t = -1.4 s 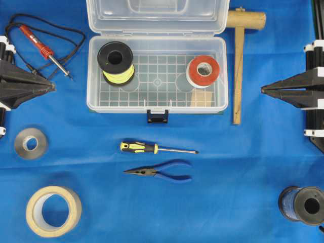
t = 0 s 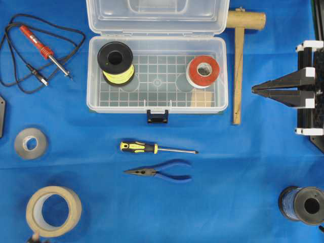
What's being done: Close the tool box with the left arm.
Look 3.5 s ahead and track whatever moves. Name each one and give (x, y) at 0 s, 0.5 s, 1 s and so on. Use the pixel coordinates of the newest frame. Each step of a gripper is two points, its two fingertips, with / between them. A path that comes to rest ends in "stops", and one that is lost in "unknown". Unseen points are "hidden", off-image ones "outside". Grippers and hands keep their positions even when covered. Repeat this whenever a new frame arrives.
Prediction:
clear plastic tool box: (157, 57) (157, 57) (157, 57) (158, 57) (160, 57) (158, 68) stops
robot's left gripper: outside outside outside outside (138, 4)/(145, 45) (125, 91)/(122, 132) (116, 72)/(112, 118) (52, 60)/(46, 109)

